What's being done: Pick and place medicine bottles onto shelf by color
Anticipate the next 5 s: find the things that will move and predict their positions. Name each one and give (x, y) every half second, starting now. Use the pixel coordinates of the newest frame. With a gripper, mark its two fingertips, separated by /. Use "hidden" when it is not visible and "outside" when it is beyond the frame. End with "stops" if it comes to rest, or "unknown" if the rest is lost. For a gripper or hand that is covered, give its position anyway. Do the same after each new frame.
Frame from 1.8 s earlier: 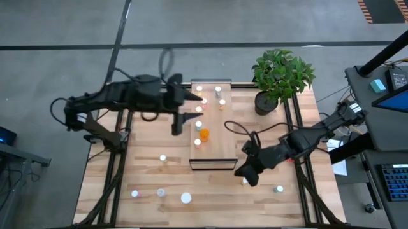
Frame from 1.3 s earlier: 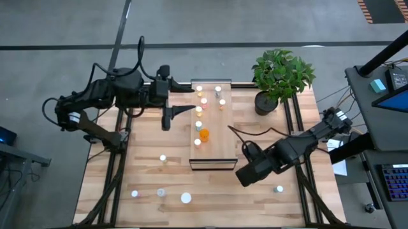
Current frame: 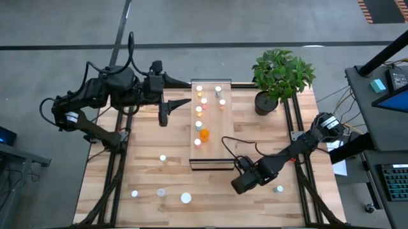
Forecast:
robot's left gripper: (189, 85)/(191, 98) (189, 83)/(191, 96) (190, 83)/(192, 96) (190, 83)/(192, 96) (190, 83)/(192, 97) (189, 83)/(191, 96) (189, 82)/(191, 96) (189, 82)/(191, 96) (187, 94)/(189, 106) (184, 108)/(185, 120) (186, 115)/(187, 126)
robot's right gripper: (242, 183)/(249, 178) (243, 183)/(247, 180) (252, 186)/(255, 184) (252, 155)/(256, 152) (235, 126)/(238, 123) (221, 116)/(223, 113) (216, 118)/(218, 114) (215, 119)/(219, 114) (216, 116)/(219, 111) (218, 131)/(219, 124) (216, 149)/(216, 143)

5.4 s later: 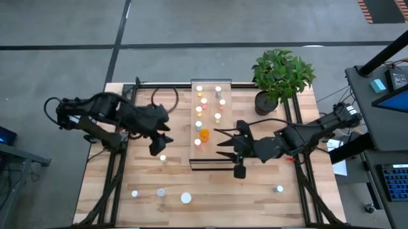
robot's left gripper: (170, 131)/(173, 141) (163, 148)/(168, 155) (160, 152)/(167, 158) (161, 154)/(167, 160) (161, 156)/(166, 160) (164, 158)/(166, 161) (160, 160)/(162, 163) (163, 158)/(164, 162) (156, 156)/(157, 160) (160, 163)/(161, 166) (163, 163)/(163, 167)
robot's right gripper: (216, 151)/(217, 146) (220, 147)/(221, 142) (220, 146)/(221, 140) (220, 143)/(221, 139) (220, 143)/(221, 138) (220, 143)/(221, 138) (225, 144)/(226, 140) (218, 139)/(218, 138) (231, 121)/(231, 121) (232, 123)/(232, 123) (233, 125)/(233, 125)

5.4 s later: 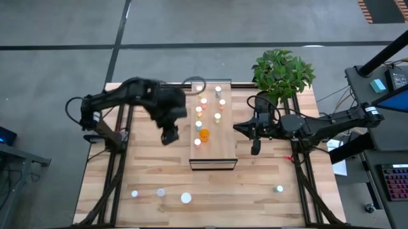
robot's left gripper: (177, 134)/(178, 137) (180, 96)/(181, 100) (187, 92)/(188, 95) (192, 92)/(194, 95) (195, 97)/(196, 100) (195, 96)/(196, 100) (195, 97)/(196, 100) stops

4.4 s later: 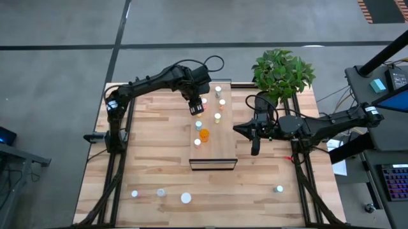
robot's left gripper: (196, 99)/(198, 103) (196, 97)/(198, 104) (188, 90)/(190, 98) (185, 80)/(188, 89) (187, 84)/(188, 93) (183, 82)/(185, 92) (182, 82)/(184, 92) (183, 82)/(184, 92) (187, 87)/(188, 97) (182, 85)/(183, 96) (180, 84)/(181, 95)
robot's right gripper: (233, 127)/(233, 127) (233, 127)/(233, 127) (234, 139)/(234, 139) (264, 183)/(264, 183) (281, 194)/(283, 193) (278, 192)/(286, 188) (278, 194)/(282, 193) (276, 189)/(280, 188) (248, 151)/(252, 149) (231, 130)/(234, 127) (224, 123)/(227, 120)

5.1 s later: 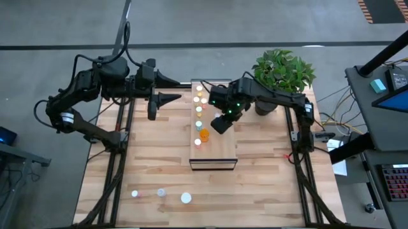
robot's left gripper: (180, 84)/(181, 95) (181, 84)/(182, 94) (181, 82)/(182, 93) (181, 81)/(182, 92) (181, 81)/(182, 91) (185, 105)/(183, 115) (185, 177)/(183, 186) (183, 199)/(183, 209) (183, 196)/(183, 206) (187, 194)/(188, 204) (188, 193)/(189, 208)
robot's right gripper: (225, 125)/(228, 122) (228, 129)/(231, 126) (227, 127)/(230, 123) (225, 126)/(229, 123) (225, 127)/(230, 122) (222, 132)/(225, 125) (228, 163)/(228, 156) (233, 170)/(232, 164) stops

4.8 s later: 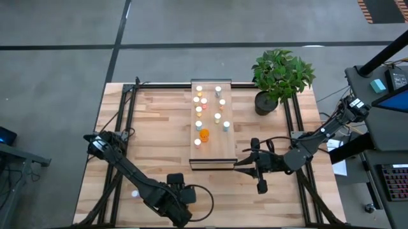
large amber bottle with white cap: hidden hidden (186, 198) (186, 198) (186, 200) (194, 194) (211, 163) (219, 146) hidden hidden hidden
robot's left gripper: (186, 193)/(188, 206) (189, 192)/(190, 207) (187, 192)/(187, 207) (185, 191)/(186, 204) (186, 193)/(186, 203) (183, 196)/(183, 207) (208, 157)/(211, 167) (216, 141)/(220, 151) (217, 142)/(221, 151) (217, 141)/(221, 150) (217, 138)/(222, 149)

